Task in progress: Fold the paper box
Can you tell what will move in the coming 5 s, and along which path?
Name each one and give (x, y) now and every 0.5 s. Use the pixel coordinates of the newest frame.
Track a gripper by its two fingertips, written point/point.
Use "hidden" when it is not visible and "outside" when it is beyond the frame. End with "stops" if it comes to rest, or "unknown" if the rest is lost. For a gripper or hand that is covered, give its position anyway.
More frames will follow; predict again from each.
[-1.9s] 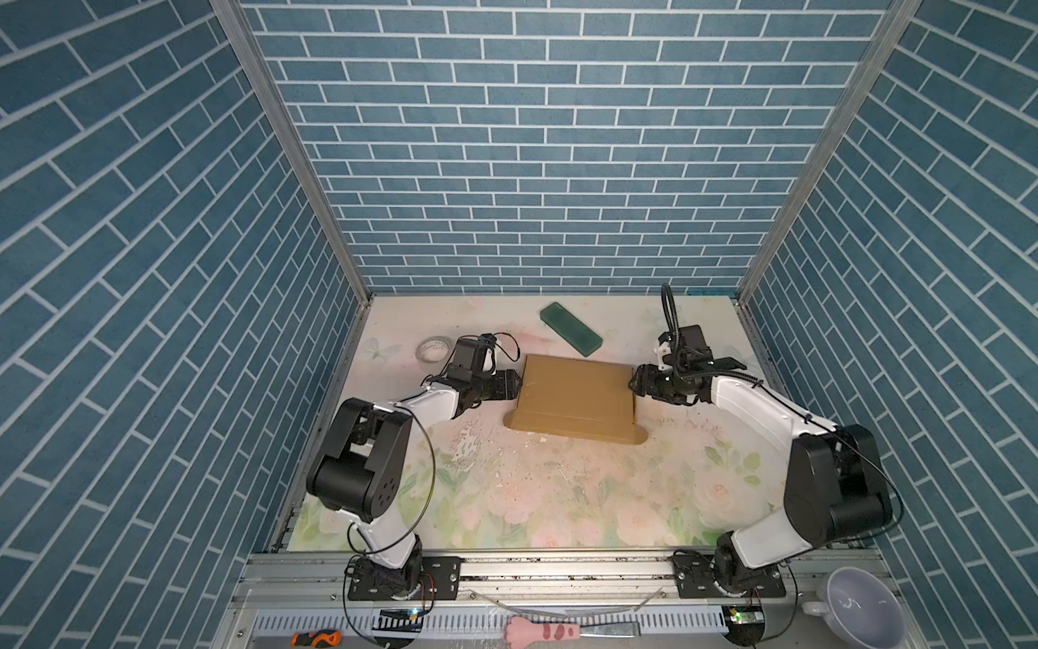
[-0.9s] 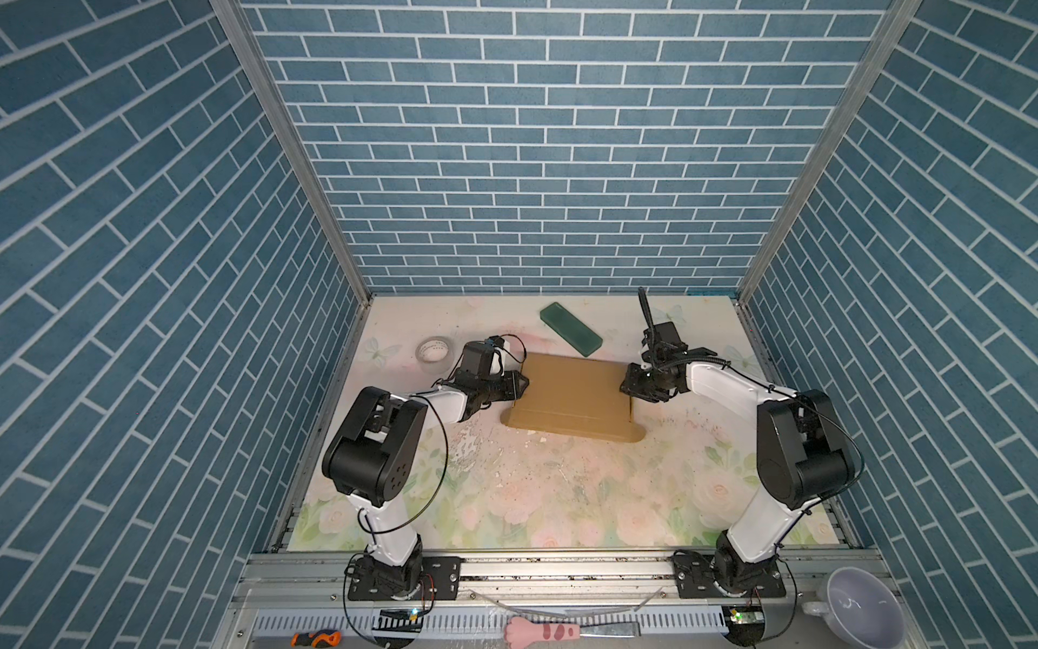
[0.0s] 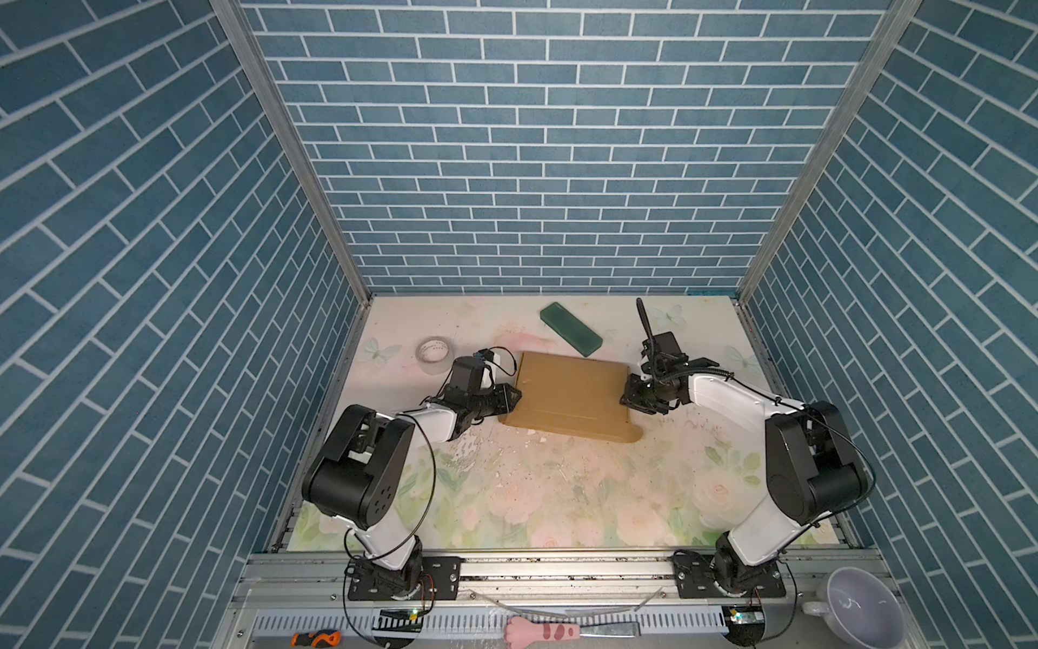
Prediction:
brown cardboard box: (571, 396) (571, 396) (571, 396) (564, 394) (556, 391) (555, 391) (549, 385) (551, 369) (560, 360) (557, 368) (550, 376)
robot's left gripper: (513, 396)/(522, 395) (511, 399)/(524, 397) (509, 376)/(525, 372) (507, 376)/(515, 373) (499, 377)/(504, 374) (498, 377)/(503, 374) (485, 377)/(496, 370) (474, 330)/(512, 343) (520, 368)/(540, 410) (541, 381)/(536, 417) (542, 382)/(537, 408)
robot's right gripper: (620, 402)/(628, 405) (616, 399)/(631, 404) (624, 381)/(644, 396) (617, 386)/(635, 404) (609, 385)/(624, 403) (589, 385)/(601, 402) (588, 383)/(593, 396) (595, 366)/(599, 380) (608, 359)/(609, 375) (608, 370)/(608, 388) (604, 379)/(604, 397)

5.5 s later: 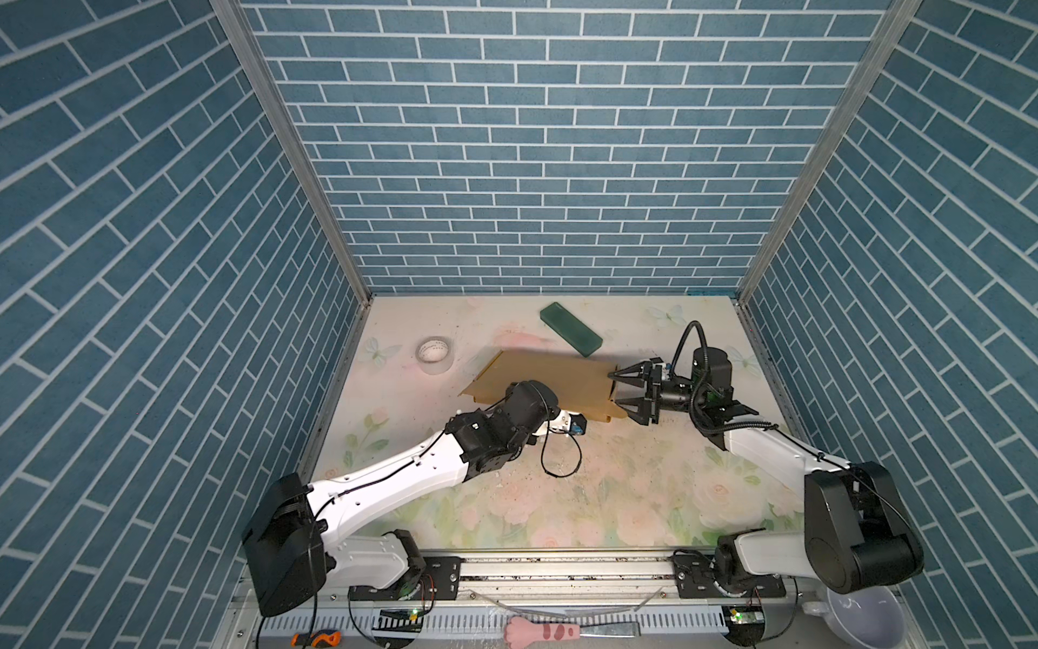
brown cardboard box: (543, 385) (547, 421) (548, 421) (548, 417) (548, 410) (547, 406) stops
robot's right gripper: (610, 374)/(610, 401) (641, 376)/(642, 401) (640, 389)/(645, 413) (642, 391)/(651, 411) (630, 391)/(648, 391) (614, 391)/(633, 395) (607, 390)/(621, 394) (607, 389)/(615, 392) (624, 382)/(642, 382) (619, 383)/(633, 379) (619, 379)/(621, 378)

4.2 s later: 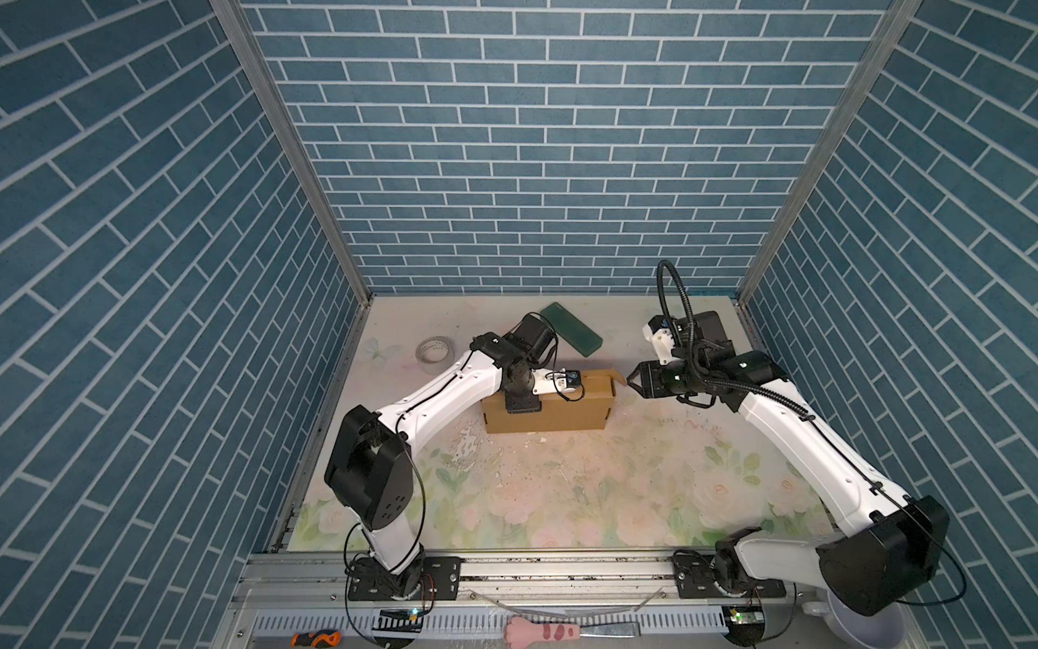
robot's left gripper: (530, 383)/(532, 408) (531, 383)/(532, 408) (531, 383)/(532, 408) (531, 383)/(532, 408) (532, 383)/(533, 407) (531, 383)/(533, 406) (532, 381)/(534, 404) (531, 373)/(534, 406) (520, 350)/(530, 385) (457, 370)/(481, 382) (467, 384)/(483, 389)
robot's right gripper: (628, 381)/(646, 379) (618, 383)/(628, 379) (617, 379)/(620, 378) (618, 378)/(626, 375) (615, 380)/(616, 380) stops

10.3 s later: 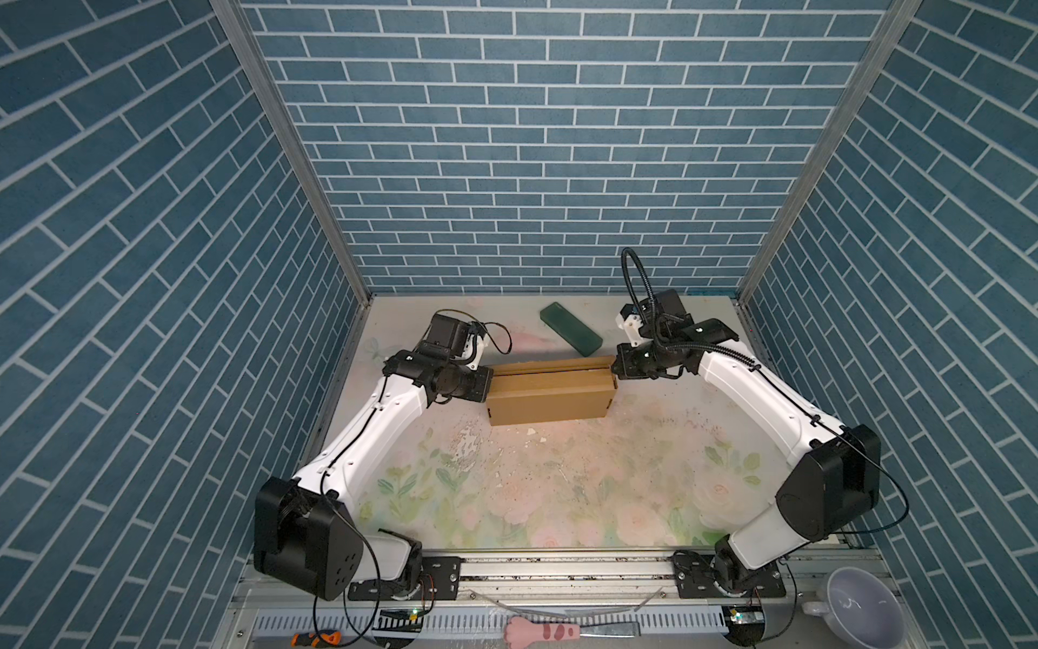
brown cardboard box: (551, 391) (551, 391) (551, 391) (554, 392) (555, 393) (555, 391) (556, 391) (559, 389) (557, 383) (552, 375) (548, 368)
robot's left gripper: (486, 386)/(487, 386) (486, 385)/(487, 385) (486, 383)/(487, 383) (489, 382)/(489, 382) (490, 381)/(490, 381) (491, 380)/(492, 380) (492, 379)/(493, 379) (495, 381)/(496, 381) (494, 389)/(498, 390) (484, 388)/(496, 390) (470, 373)/(489, 377)
robot's right gripper: (612, 369)/(613, 369) (612, 369)/(612, 369) (614, 369)/(614, 369) (607, 372)/(623, 369) (598, 386)/(617, 354) (580, 400)/(584, 363) (573, 401)/(574, 372) (570, 390)/(571, 374) stops

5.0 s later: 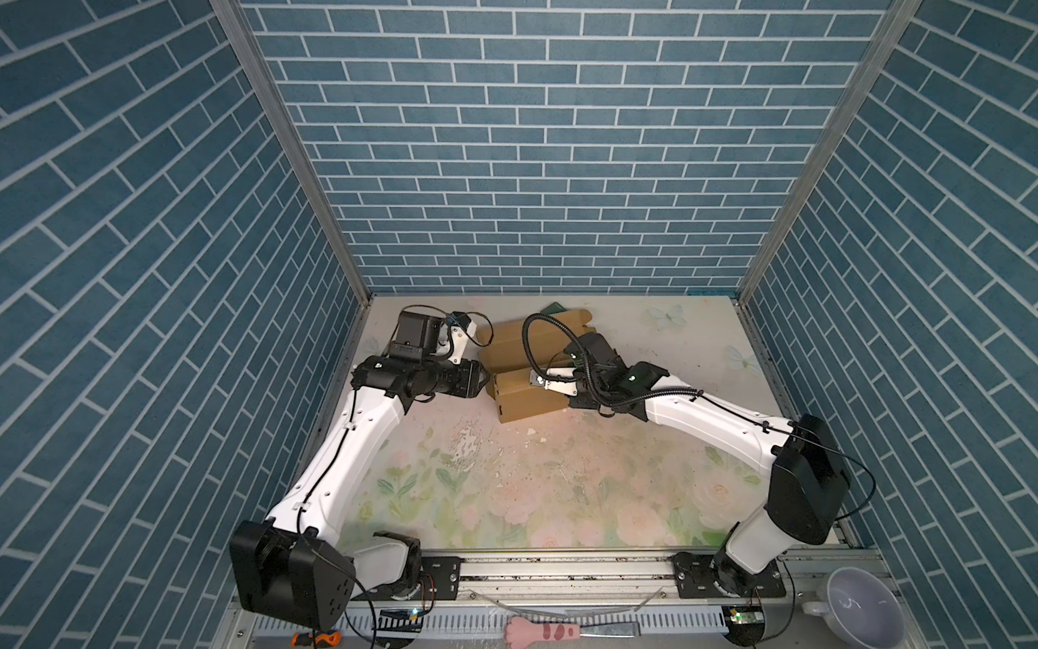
brown cardboard box: (548, 368) (548, 368) (548, 368) (549, 368) (558, 380) (558, 405) (559, 412) (557, 415) (555, 417) (560, 422) (564, 424)
robot's left gripper: (469, 373)/(489, 377) (469, 379)/(490, 379) (433, 362)/(462, 361) (472, 356)/(494, 353) (520, 392)/(541, 395) (453, 374)/(485, 374) (466, 381)/(494, 387) (485, 377)/(496, 380) (491, 379)/(492, 380) (498, 388)/(499, 388) (502, 396)/(502, 396)
robot's right gripper: (568, 383)/(569, 372) (566, 386)/(568, 373) (578, 474)/(582, 455) (583, 329)/(599, 324) (588, 396)/(599, 394) (628, 379)/(654, 374) (627, 385)/(651, 376) (619, 376)/(628, 372) (617, 383)/(618, 383) (623, 390)/(624, 389) (627, 393)/(627, 393)

